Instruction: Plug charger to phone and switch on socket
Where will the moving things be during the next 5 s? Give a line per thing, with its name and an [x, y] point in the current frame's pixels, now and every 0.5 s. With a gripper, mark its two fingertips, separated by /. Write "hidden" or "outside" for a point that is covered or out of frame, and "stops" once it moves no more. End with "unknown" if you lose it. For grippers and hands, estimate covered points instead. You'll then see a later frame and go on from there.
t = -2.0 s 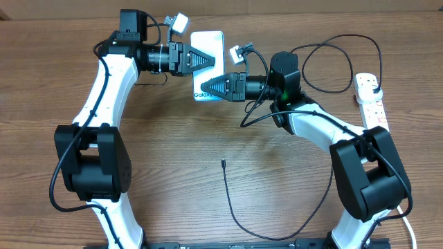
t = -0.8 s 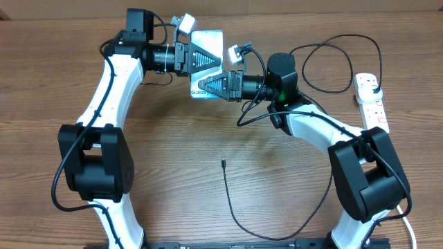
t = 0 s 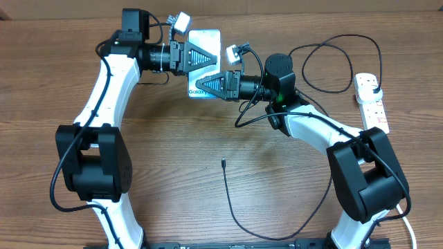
Galaxy smartphone: [204, 64] [201, 65] [197, 66] [189, 81] [190, 111] [201, 124] [213, 135] [234, 152] [249, 166] [260, 163] [268, 161]
black charger cable: [332, 126] [333, 126] [333, 126] [333, 126] [334, 126] [334, 126] [342, 126] [347, 126] stops
robot's left gripper: [214, 61]/[214, 57] [212, 59]/[211, 57] [211, 58]/[211, 58] [196, 81]/[196, 81] [198, 112]/[198, 111] [209, 125]/[209, 124] [223, 136]/[223, 135] [243, 154]/[243, 153] [259, 171]/[260, 171] [274, 165]/[275, 165] [278, 163]/[279, 162]
robot's right gripper: [200, 85]/[200, 85] [200, 84]/[200, 84] [200, 83]/[201, 84] [229, 66]/[232, 73] [259, 93]/[273, 110] [291, 102]/[311, 121] [312, 103]/[332, 123] [315, 97]/[336, 116] stops

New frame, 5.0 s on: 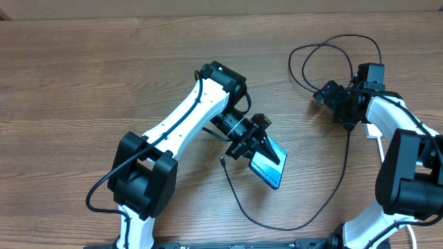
Galaxy smartphone: [268, 161] [269, 161] [264, 154] [264, 153] [264, 152] [248, 142] [235, 130] [227, 120] [219, 109] [202, 104] [186, 111]
robot's left gripper: [278, 163]/[279, 162] [280, 161]/[280, 161] [274, 153]/[275, 153] [274, 152]/[274, 152] [274, 152]/[274, 152] [251, 146]/[252, 146] [235, 95]/[235, 95] [230, 89]/[230, 89] [223, 94]/[223, 94] [202, 98]/[203, 97] [193, 111]/[193, 111]

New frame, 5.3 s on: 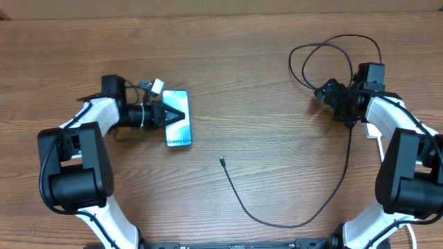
Galaxy smartphone: [176, 118] [175, 117] [173, 115] [170, 116] [167, 116] stops
robot's left gripper: [183, 115]/[183, 115] [179, 111]/[179, 111] [179, 111]/[179, 111] [176, 112]/[176, 112] [170, 113]/[170, 113] stops
robot's right gripper: [316, 93]/[337, 112] [301, 93]/[318, 112] [279, 132]/[283, 134] [240, 153]/[252, 148] [218, 173]/[245, 156] [234, 162]/[261, 146] [239, 159]/[253, 153] [243, 157]/[243, 157] [234, 159]/[247, 154] [235, 153]/[248, 149] [242, 151]/[245, 150]

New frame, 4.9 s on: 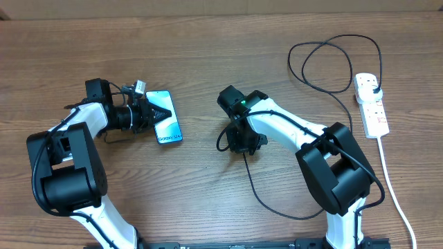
Galaxy smartphone: [165, 117] [165, 117] [163, 114] [157, 114] [153, 111] [154, 105] [162, 105] [165, 105] [165, 105] [167, 105] [170, 106]
black charger cable: [351, 124] [351, 124] [351, 124] [344, 124] [330, 124] [322, 124] stops
robot's left gripper: [170, 113]/[170, 113] [170, 113]/[170, 113] [170, 114]/[170, 113] [160, 107]/[159, 107] [160, 109]/[160, 109] [161, 99]/[160, 98] [171, 100]/[171, 100] [171, 100]/[171, 100] [171, 100]/[171, 100] [178, 101]/[178, 101] [178, 101]/[178, 101]
robot's right gripper: [240, 151]/[246, 149] [242, 151]/[243, 150] [235, 151]/[235, 151] [209, 144]/[209, 144] [182, 158]/[182, 158] [170, 163]/[170, 163] [172, 156]/[172, 156] [180, 145]/[180, 145] [181, 147]/[181, 147] stops

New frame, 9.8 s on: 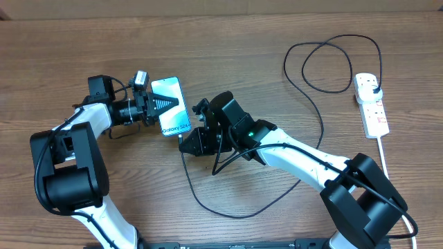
robot's right gripper: [183, 149]/[183, 149] [182, 148]/[182, 148] [182, 148]/[182, 148] [183, 150]/[183, 150] [183, 149]/[183, 149] [183, 148]/[183, 148] [184, 147]/[184, 147] [184, 147]/[184, 147] [184, 146]/[184, 146] [186, 145]/[186, 145] [199, 149]/[200, 149]

